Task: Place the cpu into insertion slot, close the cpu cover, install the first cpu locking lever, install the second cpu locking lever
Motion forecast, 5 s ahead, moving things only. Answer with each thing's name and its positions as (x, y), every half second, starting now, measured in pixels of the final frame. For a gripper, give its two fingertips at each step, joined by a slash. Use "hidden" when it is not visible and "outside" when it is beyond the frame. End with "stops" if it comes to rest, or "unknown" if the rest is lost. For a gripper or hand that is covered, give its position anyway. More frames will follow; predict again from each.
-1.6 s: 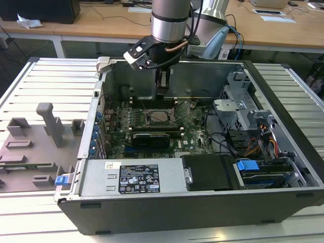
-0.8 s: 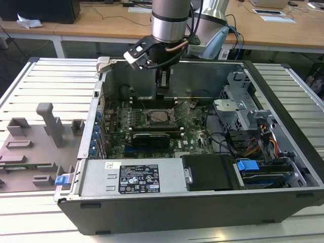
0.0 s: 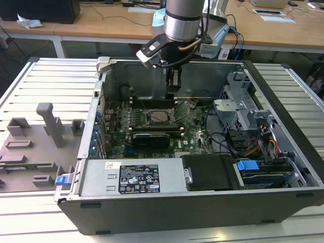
gripper: (169, 99)/(169, 99) (170, 92)/(170, 92) (170, 92)/(170, 92) (170, 92)/(170, 92) (177, 92)/(177, 92) (186, 92)/(186, 92) (191, 92)/(191, 92) (193, 92)/(193, 92) (193, 93)/(193, 93) (193, 95)/(193, 94) (193, 96)/(193, 95)

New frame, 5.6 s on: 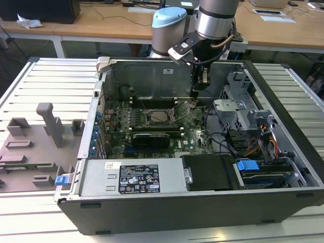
gripper: (193, 97)/(192, 97) (192, 98)/(192, 98) (192, 99)/(192, 99) (192, 101)/(192, 101) (191, 102)/(191, 102) (191, 103)/(191, 103) (191, 104)/(191, 104) (196, 104)/(196, 104) (196, 106)/(196, 106) (191, 107)/(191, 107) (185, 107)/(185, 107)

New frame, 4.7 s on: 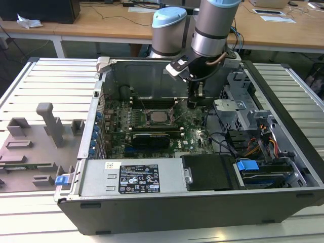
metal cpu socket cover: (178, 110) (175, 109) (173, 109) (171, 109) (161, 115) (159, 116) stops
gripper: (189, 107)/(189, 107) (183, 107)/(183, 107) (180, 107)/(180, 107) (177, 107)/(177, 107) (171, 107)/(171, 107) (167, 107)/(167, 107) (163, 107)/(163, 107) (157, 111)/(157, 110) (150, 114)/(150, 114) stops

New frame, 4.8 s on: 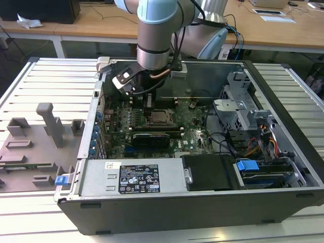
gripper: (148, 116)/(148, 116) (151, 116)/(151, 116) (156, 116)/(156, 116) (160, 115)/(160, 115) (160, 106)/(160, 106) (161, 100)/(161, 99) (161, 95)/(161, 95) stops

